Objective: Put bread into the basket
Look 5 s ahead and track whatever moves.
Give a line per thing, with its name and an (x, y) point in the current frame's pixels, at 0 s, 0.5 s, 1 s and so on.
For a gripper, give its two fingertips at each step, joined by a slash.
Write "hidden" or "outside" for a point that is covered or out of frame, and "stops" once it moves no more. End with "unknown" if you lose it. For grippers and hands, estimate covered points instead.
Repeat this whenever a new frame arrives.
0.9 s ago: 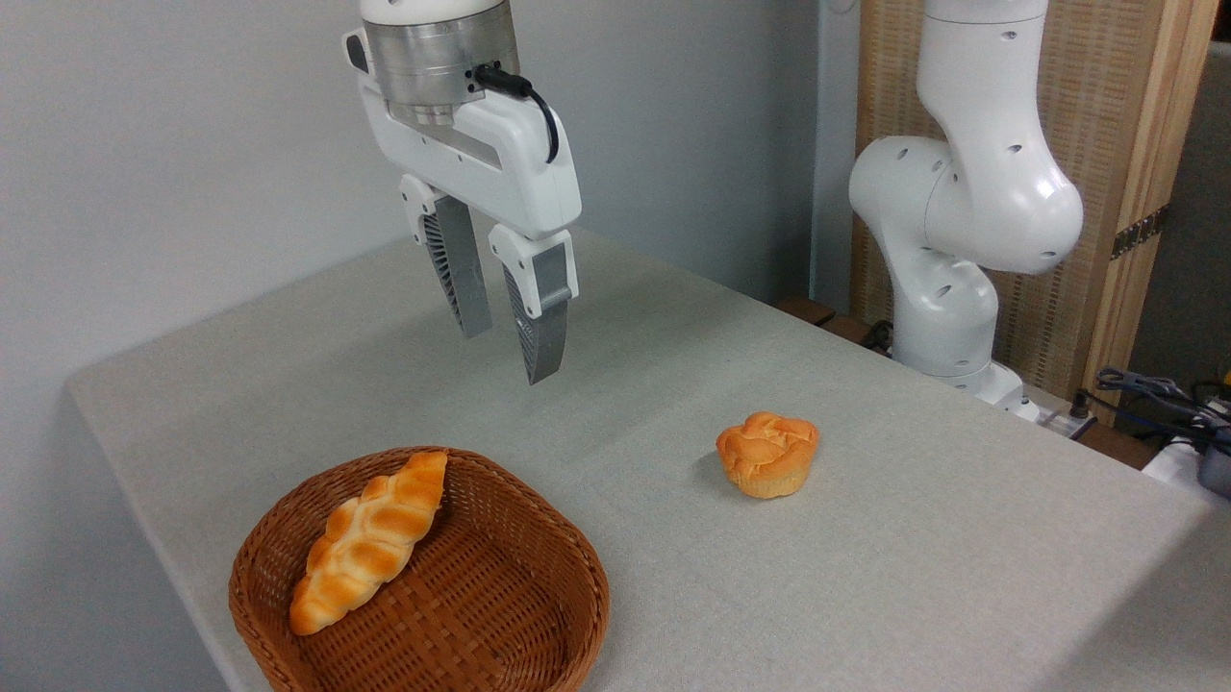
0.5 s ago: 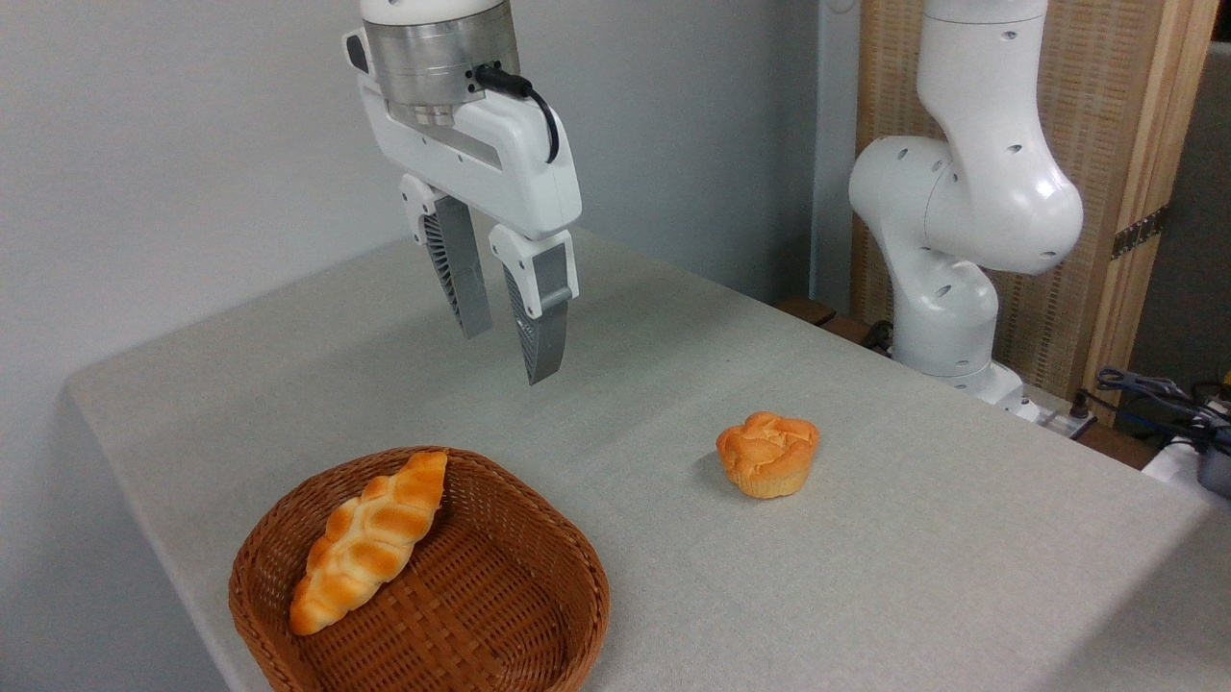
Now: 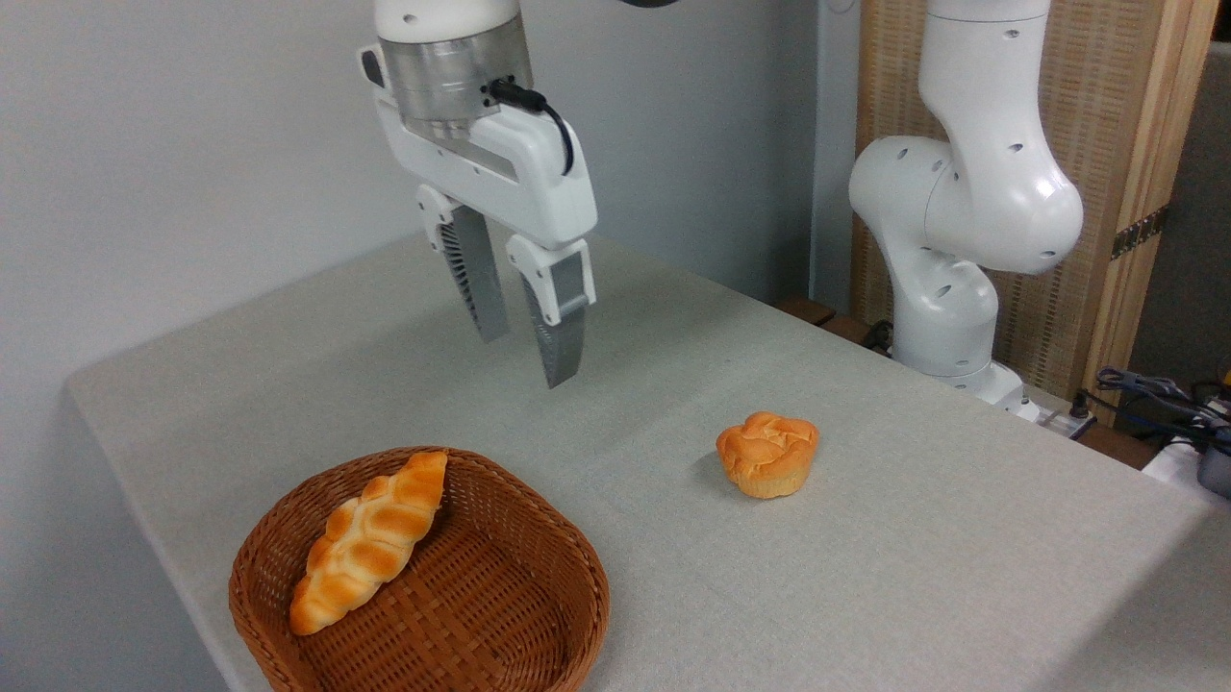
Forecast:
round orange bread bun: (767, 454) (767, 454) (767, 454) (767, 454) (772, 455) (773, 457) (771, 459) (767, 459) (718, 436) (558, 434) (477, 552)
robot gripper with gray fingers: (496, 336)/(562, 383) (599, 333)/(665, 374) (671, 391)/(730, 434) (717, 416)/(775, 460) (742, 431)/(797, 471) (751, 439)/(794, 468) (751, 441)/(789, 466) (746, 441)/(782, 464) (697, 416)/(733, 439) (539, 403)/(575, 429) (458, 519)/(489, 554)

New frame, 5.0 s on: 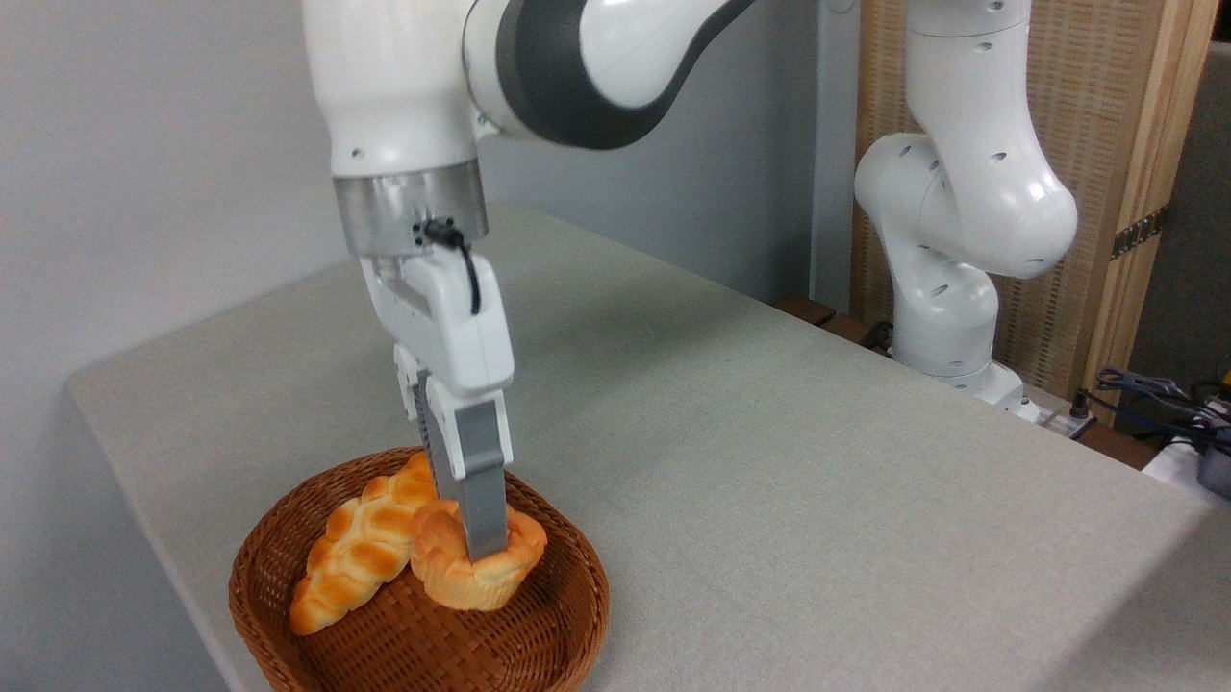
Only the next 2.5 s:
round orange bread bun: (477, 552) (456, 561) (439, 582) (429, 594) stops
robot gripper with gray fingers: (458, 519)/(489, 554) (442, 525)/(460, 561) (392, 478)/(439, 517) (387, 394)/(459, 432) (416, 331)/(494, 368) (433, 323)/(506, 361)

